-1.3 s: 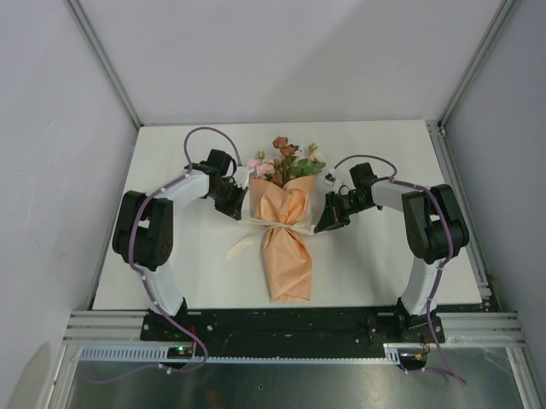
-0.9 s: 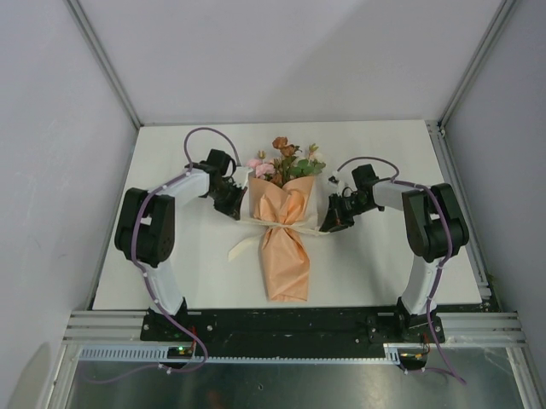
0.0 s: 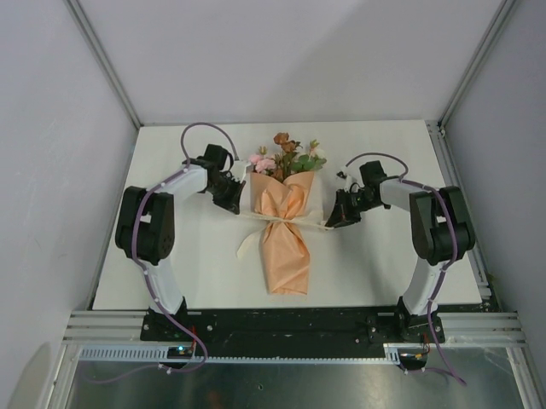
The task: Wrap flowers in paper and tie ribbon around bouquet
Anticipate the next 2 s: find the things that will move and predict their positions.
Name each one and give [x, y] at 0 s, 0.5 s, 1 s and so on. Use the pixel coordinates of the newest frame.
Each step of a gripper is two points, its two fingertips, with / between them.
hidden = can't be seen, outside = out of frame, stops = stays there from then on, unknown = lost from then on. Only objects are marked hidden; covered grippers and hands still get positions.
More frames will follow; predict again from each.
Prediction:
cream ribbon: [280, 224] [283, 220] [285, 216] [288, 218] [290, 219]
robot's left gripper: [236, 213]/[236, 213] [238, 210]/[238, 210] [240, 201]/[241, 202] [225, 178]/[244, 185] [186, 183]/[211, 187]
robot's right gripper: [328, 228]/[328, 228] [334, 222]/[334, 222] [326, 216]/[329, 216] [329, 193]/[344, 189] [370, 190]/[390, 189]

